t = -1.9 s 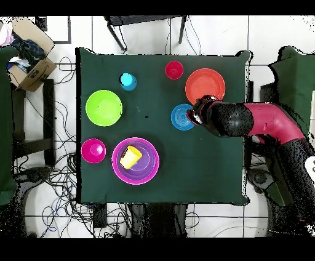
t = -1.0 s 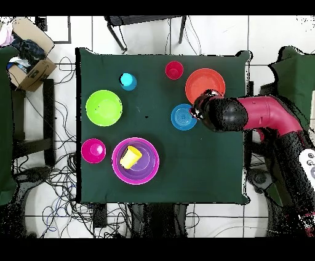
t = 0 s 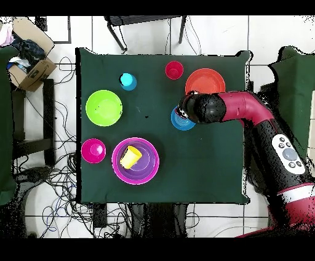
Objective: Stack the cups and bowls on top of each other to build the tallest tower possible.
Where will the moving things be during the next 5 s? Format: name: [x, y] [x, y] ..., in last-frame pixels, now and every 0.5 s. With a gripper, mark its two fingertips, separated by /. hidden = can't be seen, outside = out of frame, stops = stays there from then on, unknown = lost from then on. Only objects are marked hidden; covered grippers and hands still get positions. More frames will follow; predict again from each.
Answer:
translucent blue bowl: [184, 117] [184, 117] [184, 117] [184, 117] [184, 117] [184, 117] [184, 117] [183, 118] [184, 116] [188, 113] [191, 109]
gripper: [180, 106]/[186, 98] [183, 110]/[189, 103] [180, 118]/[186, 110] [176, 123]/[182, 116] [177, 127]/[182, 119] [175, 130]/[180, 122] [173, 132]/[178, 125] [172, 129]/[175, 124] [175, 123]/[175, 123] [180, 122]/[180, 122] [183, 120]/[183, 120]

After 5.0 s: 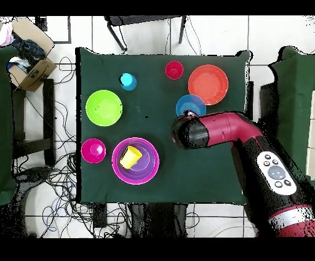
translucent blue bowl: [191, 109] [170, 108] [158, 116] [148, 119] [121, 115] [110, 118] [102, 122] [102, 126] [111, 118] [119, 108] [117, 107]
gripper: [183, 120]/[183, 120] [160, 119]/[160, 119] [146, 123]/[146, 123] [136, 124]/[136, 124] [110, 119]/[110, 119] [96, 120]/[96, 120] [92, 124]/[92, 124] [89, 126]/[89, 126] [100, 115]/[100, 115] [111, 105]/[111, 105] [107, 105]/[107, 105]

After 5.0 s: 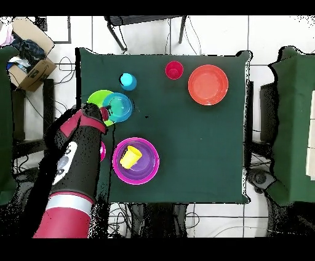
translucent blue bowl: [117, 107] [106, 111] [105, 108] hidden [105, 108] stops
gripper: [106, 106]/[106, 106] [96, 107]/[96, 107] [93, 103]/[101, 103] [96, 89]/[106, 89] [116, 62]/[126, 64] [154, 51]/[165, 53] [174, 54]/[185, 54] [170, 68]/[180, 64] [153, 73]/[161, 67] [147, 70]/[155, 63] [152, 69]/[160, 62]

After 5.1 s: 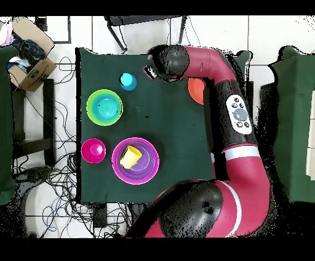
gripper: [153, 69]/[160, 62] [164, 71]/[172, 65] [172, 70]/[179, 62] [169, 68]/[176, 61] [168, 69]/[175, 62] [168, 71]/[175, 63] [167, 76]/[174, 69] [168, 80]/[174, 73] [170, 81]/[176, 74] [169, 81]/[175, 74] [169, 83]/[174, 77]

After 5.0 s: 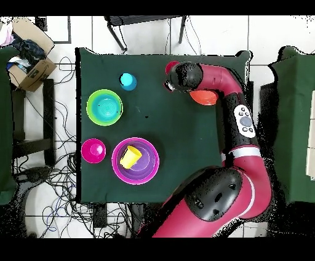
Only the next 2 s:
red cup: [174, 70] [181, 69] [183, 68] hidden hidden
gripper: [168, 83]/[174, 76] [176, 75]/[176, 75] [177, 78]/[177, 78] [174, 103]/[174, 103] [172, 130]/[172, 130]

